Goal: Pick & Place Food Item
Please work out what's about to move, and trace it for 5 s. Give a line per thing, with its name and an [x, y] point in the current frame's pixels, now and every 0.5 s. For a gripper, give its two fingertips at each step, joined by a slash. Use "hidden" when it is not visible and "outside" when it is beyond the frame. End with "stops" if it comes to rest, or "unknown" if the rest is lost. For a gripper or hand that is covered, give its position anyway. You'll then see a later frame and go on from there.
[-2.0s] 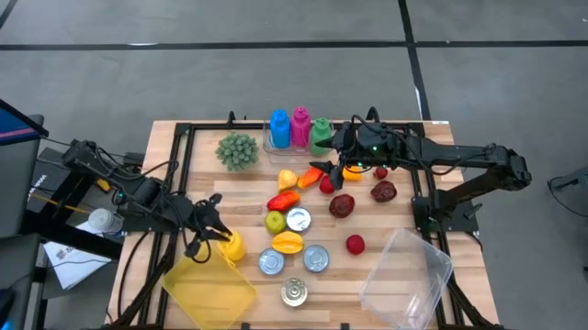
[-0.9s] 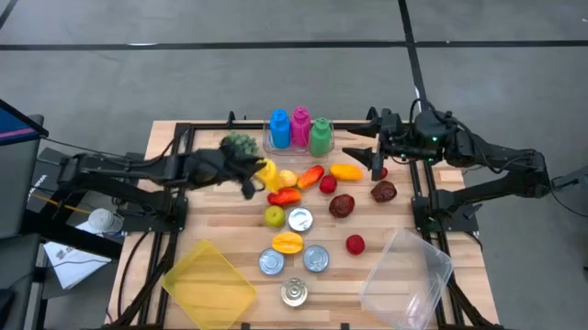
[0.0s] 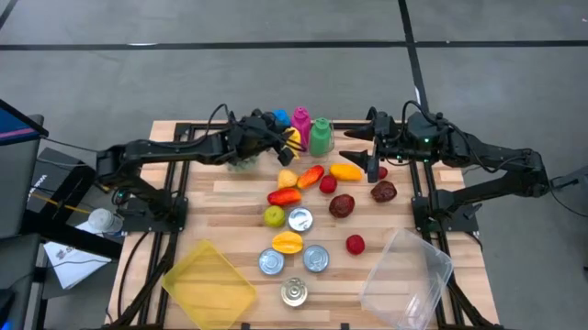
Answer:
robot's left gripper: [291, 127]/[293, 129] [292, 125]/[294, 127] [294, 128]/[296, 130] [295, 130]/[297, 132] [292, 123]/[301, 133] [275, 118]/[283, 133] [237, 138]/[237, 157] [232, 164]/[232, 175] [236, 180]/[234, 191] stops
robot's right gripper: [339, 154]/[344, 136] [339, 154]/[344, 136] [339, 154]/[344, 136] [339, 154]/[344, 136] [339, 154]/[344, 136] [342, 167]/[347, 149] [325, 192]/[328, 174] [319, 231]/[320, 213] [318, 254]/[322, 238] [315, 255]/[322, 241] [323, 247]/[324, 246]

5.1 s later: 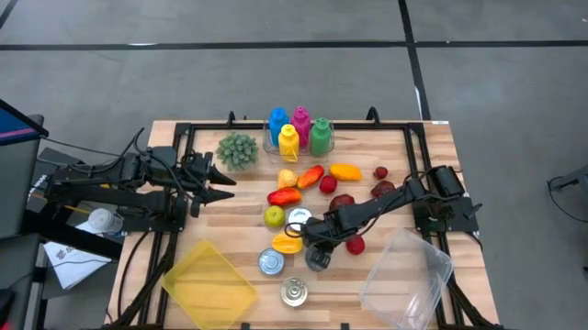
silver tin can: [317, 258] [314, 252] [312, 251] [305, 248] [298, 244] [292, 237] [284, 232] [282, 229] [270, 228] [225, 254] [209, 284]
robot's left gripper: [236, 184]/[234, 194] [236, 184]/[235, 194] [256, 199]/[254, 215] [276, 212]/[274, 229] [279, 219]/[276, 235] [283, 222]/[281, 236] [282, 223]/[281, 234] [281, 224]/[281, 229] [267, 223]/[266, 229] [212, 244]/[213, 248] [199, 281]/[199, 287]
robot's right gripper: [324, 246]/[324, 245] [322, 239]/[322, 239] [321, 240]/[321, 240] [312, 236]/[312, 236] [305, 231]/[305, 231] [299, 224]/[299, 224] [294, 221]/[294, 221] [293, 221]/[293, 221] [290, 219]/[295, 206] [313, 213]/[318, 199] [347, 196]/[349, 188]

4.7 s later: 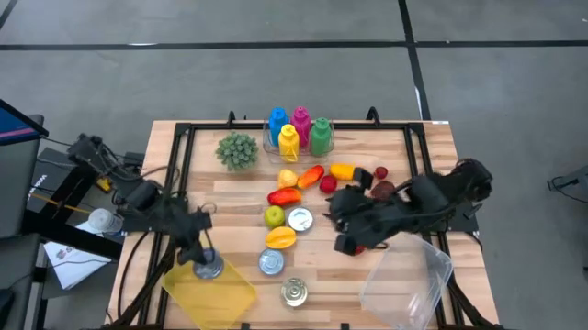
silver tin can: [208, 264] [210, 297] [210, 301] [211, 301] [212, 300] [210, 296] [208, 290] [207, 286] stops
robot's left gripper: [204, 258]/[205, 263] [207, 291]/[207, 298] [207, 295]/[207, 301] [208, 295]/[208, 300] [208, 294]/[208, 299] [208, 289]/[208, 299] [202, 284]/[203, 296] [194, 274]/[195, 285] [217, 266]/[213, 271] [245, 241]/[246, 242] [254, 244]/[254, 244]
robot's right gripper: [325, 212]/[328, 200] [352, 190]/[354, 183] [354, 189]/[357, 181] [355, 189]/[357, 181] [355, 189]/[357, 181] [355, 189]/[357, 181] [354, 189]/[356, 182] [354, 189]/[356, 182] [354, 189]/[357, 182] [370, 185]/[372, 178] [373, 185]/[374, 178]

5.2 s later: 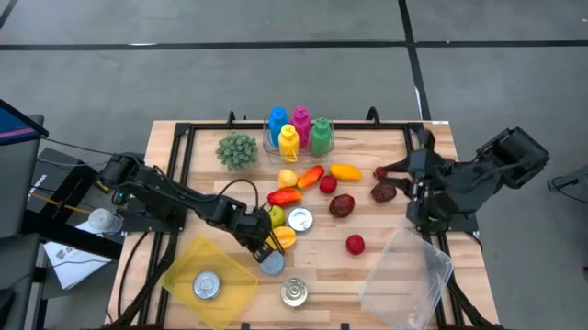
silver tin can: [271, 261] [271, 261] [272, 261] [270, 255] [265, 247] [260, 240] [261, 240] [259, 239] [257, 237] [255, 234] [252, 231]
robot's left gripper: [262, 246]/[262, 246] [266, 240]/[271, 250] [262, 244]/[268, 254] [260, 247]/[261, 248] [253, 230]/[253, 230] [256, 224]/[256, 224] [257, 221]/[261, 229] [253, 224]/[257, 232] [251, 226]/[251, 226] [246, 225]/[246, 225] [243, 222]/[243, 222]
robot's right gripper: [378, 177]/[380, 170] [391, 170]/[392, 163] [391, 174]/[392, 166] [392, 176]/[392, 169] [392, 176]/[392, 169] [392, 177]/[392, 169] [392, 179]/[392, 171] stops

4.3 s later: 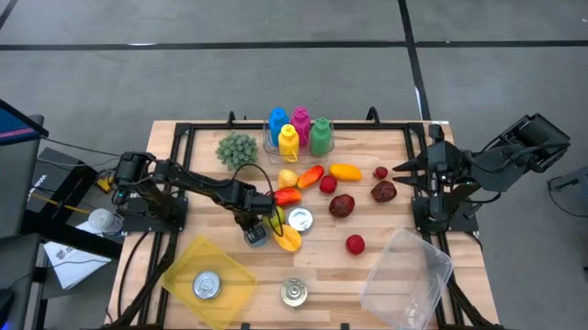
silver tin can: [256, 236] [253, 232] [250, 229] [246, 225] [246, 225] [246, 225] [245, 226] [242, 228] [232, 228] stops
robot's left gripper: [248, 224]/[248, 224] [243, 222]/[243, 222] [244, 223]/[244, 223] [241, 221]/[241, 221] [242, 217]/[243, 221] [247, 207]/[251, 228] [254, 213]/[254, 235] [254, 217]/[252, 240] [248, 222]/[247, 237] [238, 215]/[241, 222] [212, 221]/[212, 221]
robot's right gripper: [392, 179]/[392, 171] [390, 180]/[390, 172] [389, 181]/[389, 173] [389, 181]/[389, 173] [389, 181]/[389, 173] [388, 189]/[389, 167] [383, 194]/[385, 172] stops

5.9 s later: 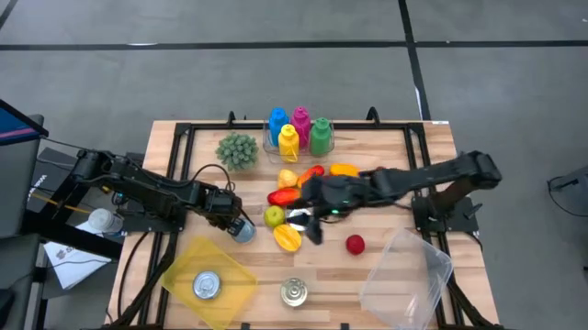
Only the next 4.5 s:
silver tin can: [243, 231] [243, 231] [244, 232] [245, 233] [246, 232] [245, 235] [244, 238] [240, 239] [236, 241] [236, 243]
robot's left gripper: [229, 225]/[229, 225] [230, 225]/[230, 225] [232, 225]/[232, 225] [231, 226]/[231, 226] [235, 227]/[235, 227] [238, 226]/[238, 226] [238, 228]/[238, 228] [242, 223]/[242, 223] [241, 227]/[241, 227] [218, 223]/[218, 223]
robot's right gripper: [285, 223]/[287, 211] [269, 237]/[269, 236] [259, 239]/[259, 239] [263, 236]/[263, 236] [263, 228]/[263, 228] [262, 235]/[262, 235] [259, 234]/[259, 234] [255, 235]/[255, 235] [243, 225]/[243, 225] [251, 234]/[251, 234]

